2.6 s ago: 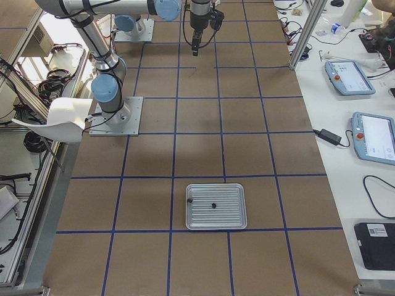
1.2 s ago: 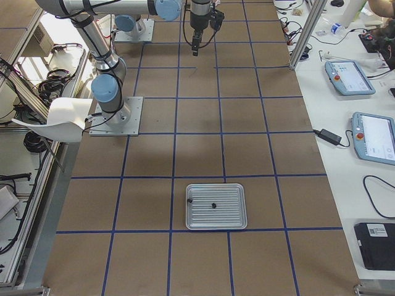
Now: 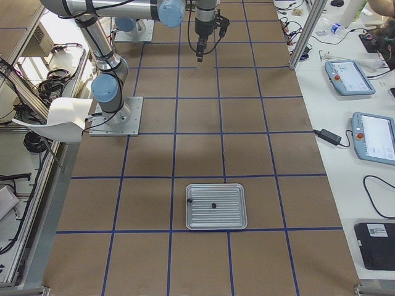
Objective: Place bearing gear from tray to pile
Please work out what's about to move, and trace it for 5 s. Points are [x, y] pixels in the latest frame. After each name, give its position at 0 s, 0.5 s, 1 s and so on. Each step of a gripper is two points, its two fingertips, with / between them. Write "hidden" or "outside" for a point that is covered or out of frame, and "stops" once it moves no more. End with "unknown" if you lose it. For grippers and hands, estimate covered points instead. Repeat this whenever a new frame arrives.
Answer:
robot's right gripper: [204, 49]/[200, 62] [208, 66]/[205, 80] [212, 86]/[213, 100] [211, 113]/[217, 129] [210, 146]/[219, 163] [213, 170]/[225, 186] [214, 186]/[227, 203] [213, 191]/[226, 207] [214, 193]/[226, 208] [214, 196]/[224, 208] [213, 197]/[223, 209]

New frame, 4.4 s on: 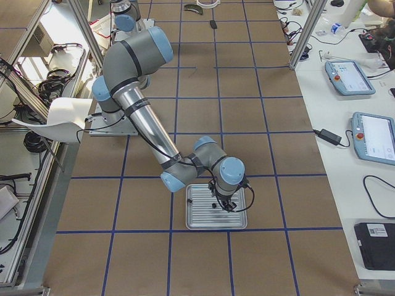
robot's right gripper: [214, 195]/[225, 209] [213, 197]/[223, 209] [213, 198]/[222, 209] [213, 198]/[221, 209] [212, 204]/[215, 209] [209, 206]/[212, 210] [219, 176]/[221, 180] [223, 123]/[224, 127] [217, 85]/[217, 89] [213, 65]/[213, 68] [206, 58]/[205, 61]

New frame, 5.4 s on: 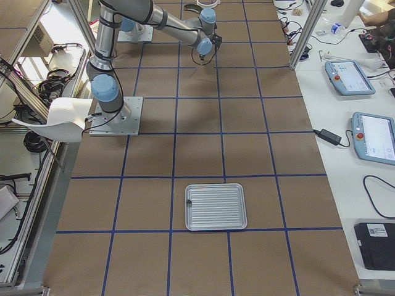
robot's left gripper: outside outside outside [202, 12]/[204, 20] [203, 36]/[205, 45] [202, 50]/[204, 59] [205, 54]/[206, 63] [205, 57]/[207, 64] [207, 59]/[207, 61] [212, 46]/[213, 49] [207, 28]/[207, 30]
robot's right gripper: [203, 57]/[202, 59] [206, 53]/[204, 61] [212, 55]/[209, 66] [218, 73]/[216, 86] [218, 100]/[218, 115] [210, 129]/[212, 146] [203, 161]/[205, 179] [198, 181]/[200, 201] [194, 191]/[196, 210] [193, 194]/[194, 211] [192, 197]/[193, 210]

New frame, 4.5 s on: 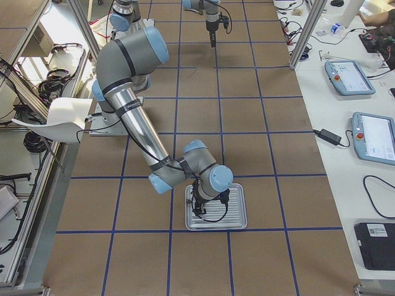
robot's left gripper: [212, 45]/[213, 47] [206, 26]/[206, 29] [199, 14]/[198, 17] [198, 15]/[197, 17] [198, 16]/[197, 18] [200, 11]/[198, 19] [206, 10]/[205, 17] outside/[208, 6] outside outside outside
robot's right gripper: [193, 194]/[194, 211] [192, 197]/[193, 210] [192, 199]/[192, 206] [191, 200]/[191, 206] [188, 203]/[188, 206] [190, 201]/[191, 204] [215, 173]/[215, 175] [233, 129]/[233, 131] [230, 95]/[230, 97] [222, 64]/[222, 67] [209, 57]/[208, 59]

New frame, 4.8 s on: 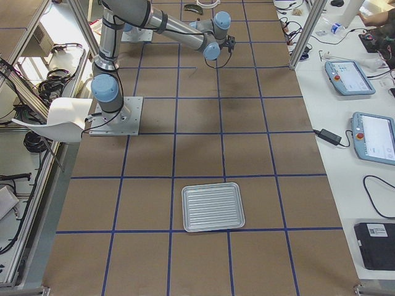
robot's left gripper: outside outside outside [208, 1]/[209, 9] [209, 27]/[210, 35] [206, 48]/[208, 57] [205, 56]/[207, 65] [205, 56]/[207, 64] [205, 59]/[205, 63] [207, 53]/[208, 55] [207, 27]/[207, 29]
robot's right gripper: [213, 57]/[213, 59] [205, 55]/[204, 57] [211, 51]/[211, 56] [222, 56]/[221, 65] [227, 71]/[225, 81] [214, 63]/[212, 76] [209, 56]/[208, 68] [207, 50]/[206, 63] [204, 48]/[204, 61] stops

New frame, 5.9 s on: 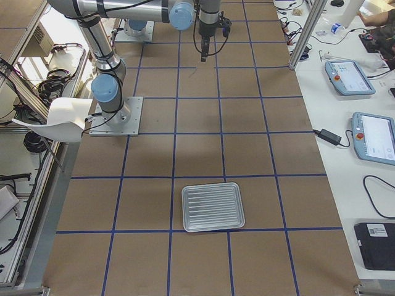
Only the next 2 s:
robot's left gripper: [197, 16]/[197, 18] [199, 13]/[198, 18] [206, 1]/[207, 8] outside outside

